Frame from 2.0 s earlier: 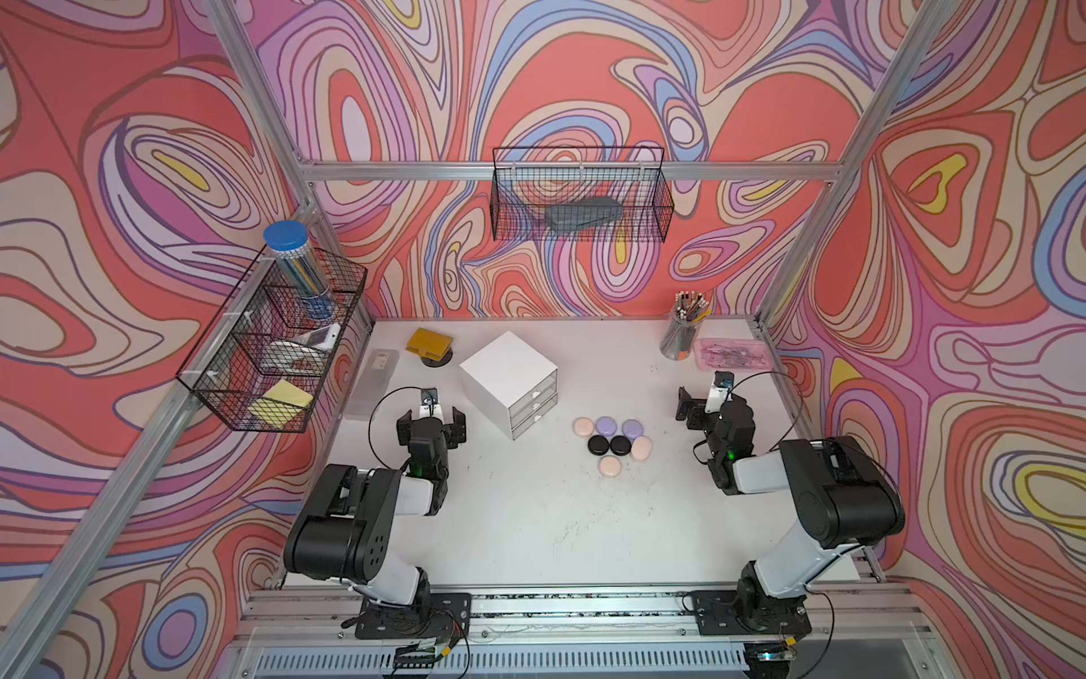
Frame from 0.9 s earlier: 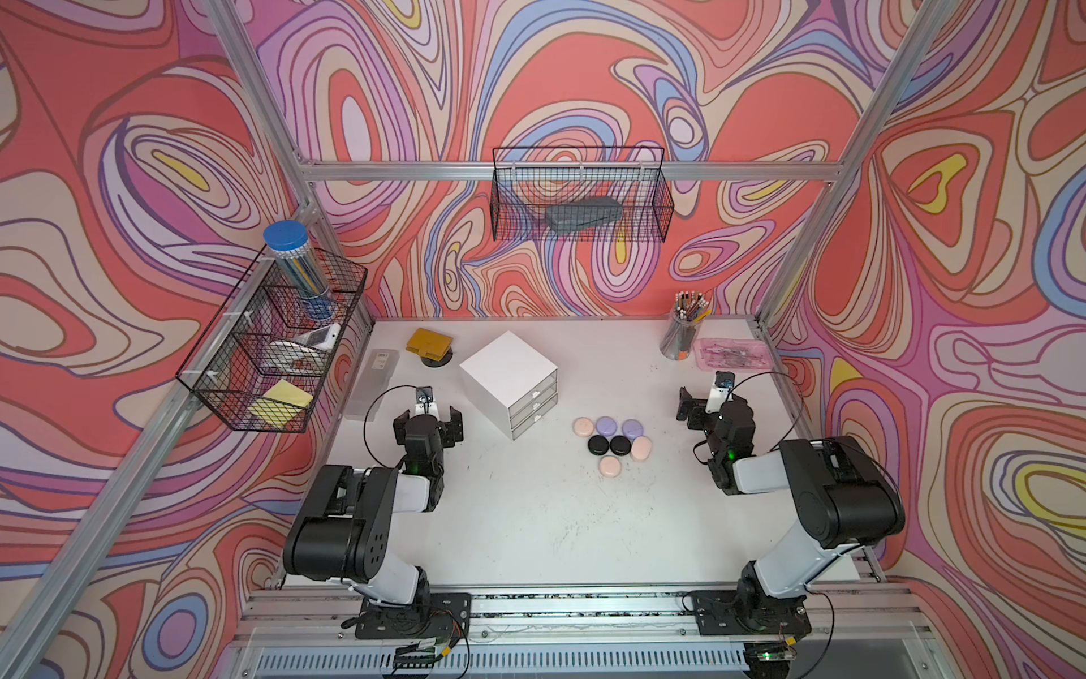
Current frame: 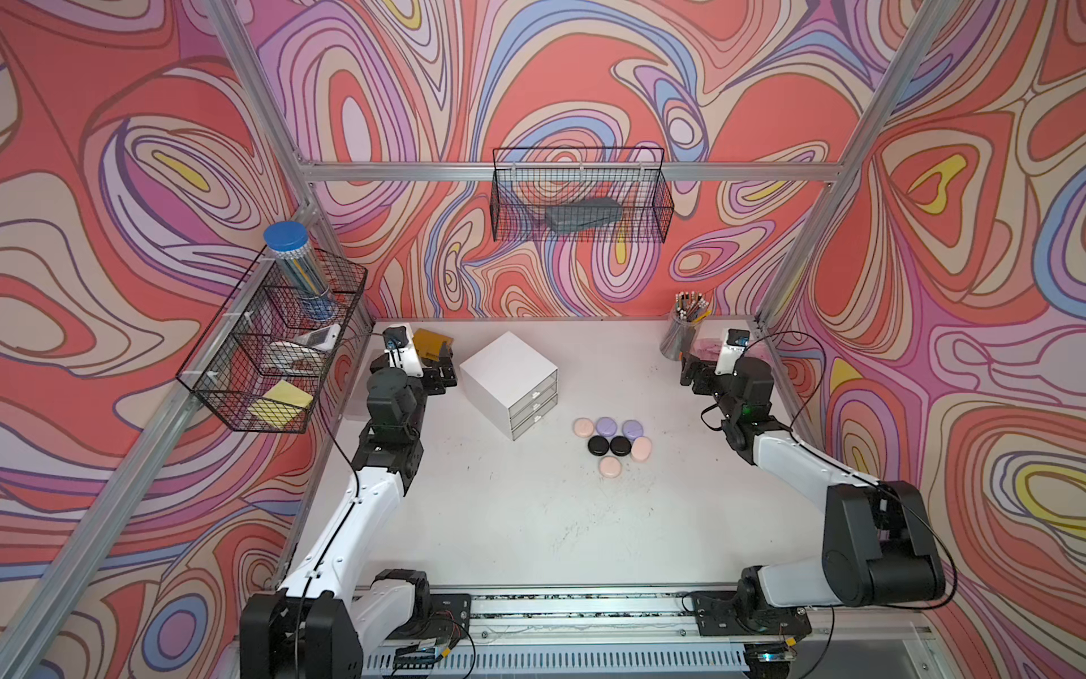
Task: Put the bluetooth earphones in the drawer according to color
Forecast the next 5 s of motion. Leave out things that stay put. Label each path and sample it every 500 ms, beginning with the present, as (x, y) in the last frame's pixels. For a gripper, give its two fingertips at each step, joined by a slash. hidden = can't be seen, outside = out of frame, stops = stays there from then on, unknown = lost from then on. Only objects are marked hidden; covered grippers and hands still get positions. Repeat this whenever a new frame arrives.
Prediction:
left gripper: (417, 351)/(451, 351) (459, 348)/(479, 347) (488, 358)/(501, 367) (493, 362)/(504, 374) (491, 366)/(498, 377) (491, 368)/(495, 378) (495, 364)/(495, 375) stops
right gripper: (684, 353)/(718, 353) (648, 363)/(676, 360) (600, 378)/(622, 372) (565, 383)/(586, 376) (549, 384)/(567, 377) (540, 382)/(555, 376) (535, 385)/(547, 380) (534, 387)/(545, 382) (534, 390)/(542, 385) stops

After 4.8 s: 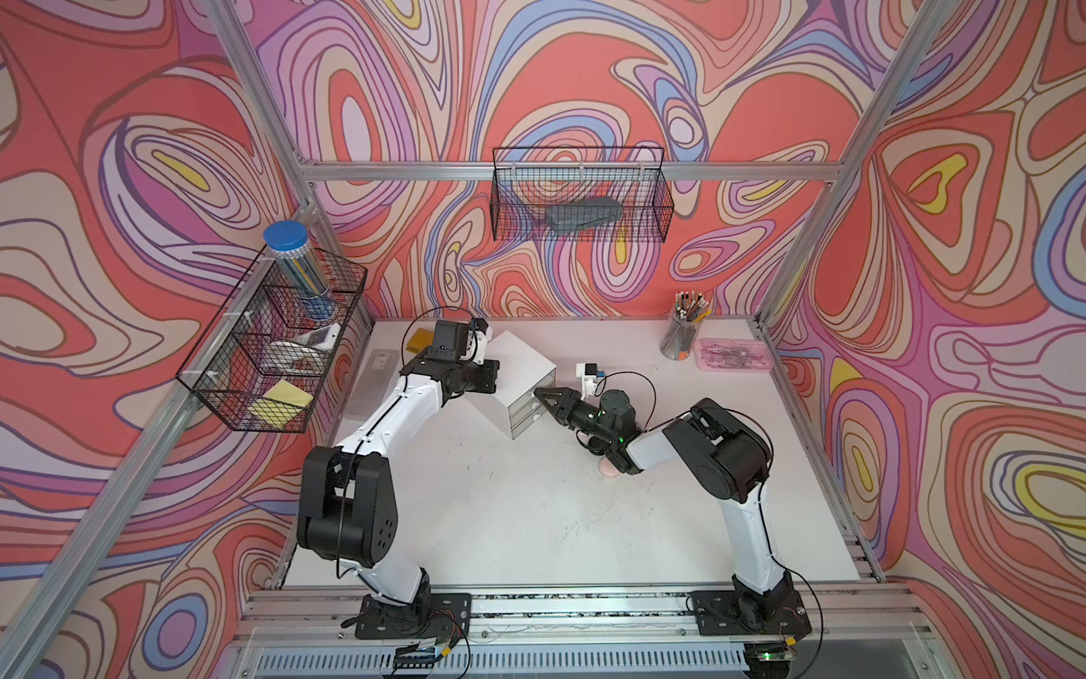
right gripper: (533, 390)/(538, 387) (533, 390)/(536, 387) (531, 390)/(535, 387) (534, 392)/(537, 389) (537, 395)/(540, 391) (541, 397)/(544, 394) (545, 400)/(548, 396) (548, 401)/(551, 398) (550, 402)/(555, 398) (552, 399)/(559, 396) (559, 387)/(571, 383)

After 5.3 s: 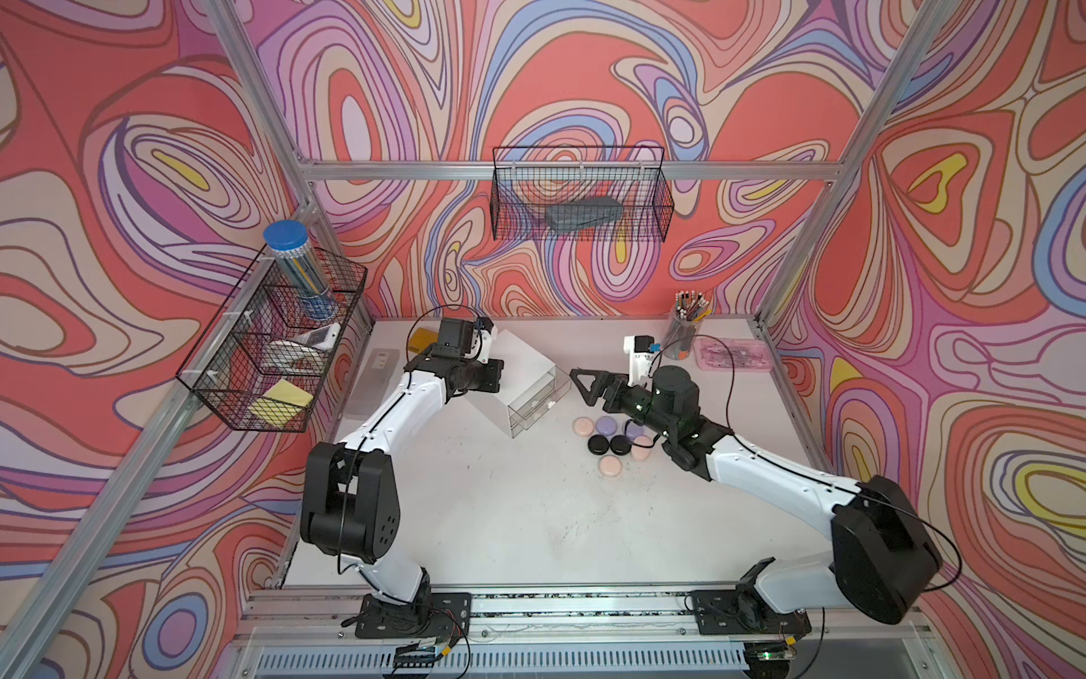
right gripper: (570, 373)/(585, 368) (613, 402)/(621, 389) (618, 431)/(623, 414) (618, 435)/(624, 418) (621, 433)/(627, 418) (625, 429)/(631, 415) (595, 411)/(600, 397) (557, 391)/(560, 378) (535, 392)/(540, 379) stops

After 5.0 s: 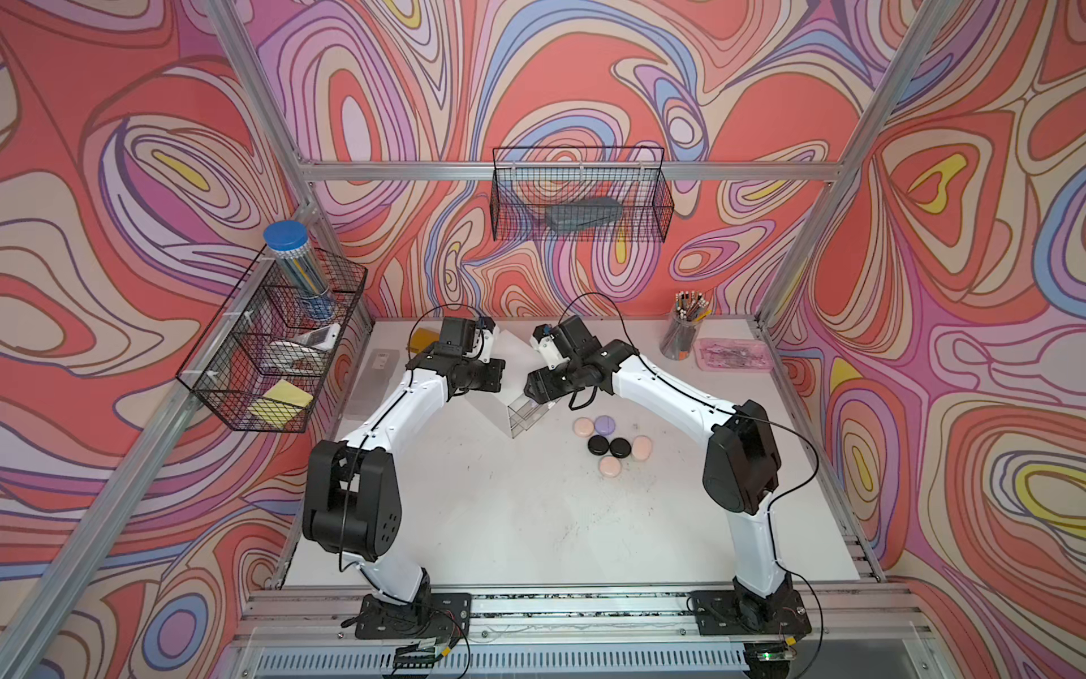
right gripper: (526, 394)/(535, 377) (537, 385)/(545, 370) (570, 383)/(577, 369) (590, 405)/(596, 389) (590, 427)/(596, 409) (590, 432)/(596, 412) (592, 429)/(597, 410) (594, 429)/(600, 410) (596, 428)/(601, 411) (598, 426)/(603, 409) (581, 405)/(586, 390)

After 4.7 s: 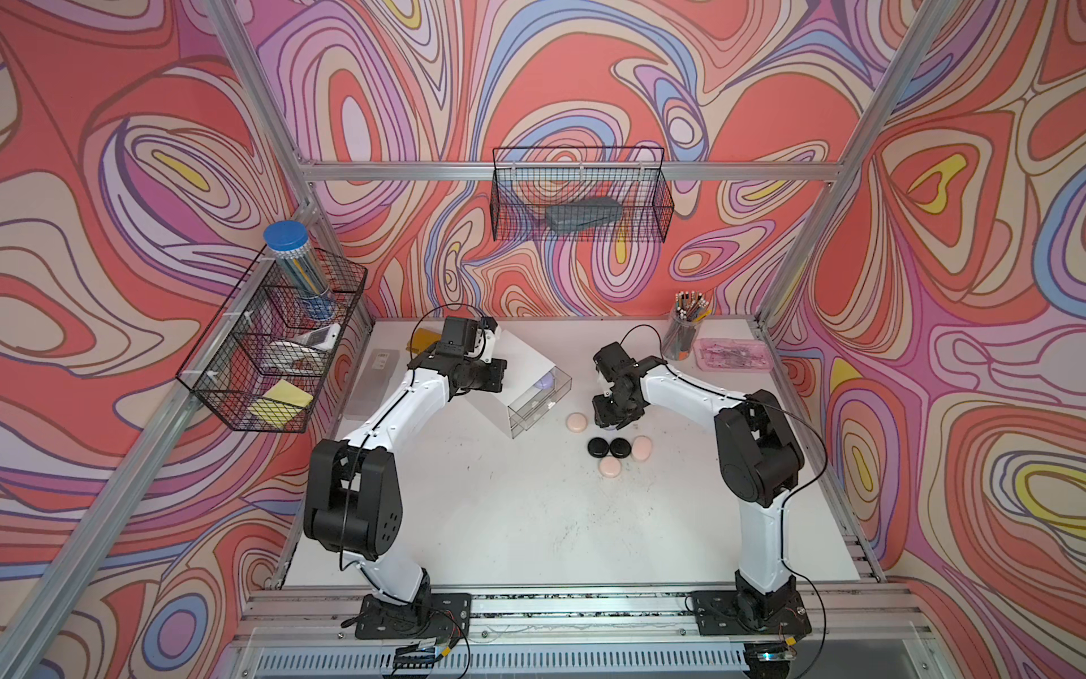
round purple earphone case: (606, 419) hidden hidden hidden hidden (533, 397) stops
right gripper: (599, 424)/(604, 407) (572, 396)/(577, 381) (545, 380)/(550, 367) (532, 389)/(538, 375) (529, 390)/(536, 376) (526, 392)/(535, 377) (543, 382)/(552, 369) (559, 398)/(564, 384) (555, 405)/(560, 392) (550, 406)/(555, 392) (541, 402)/(546, 388)

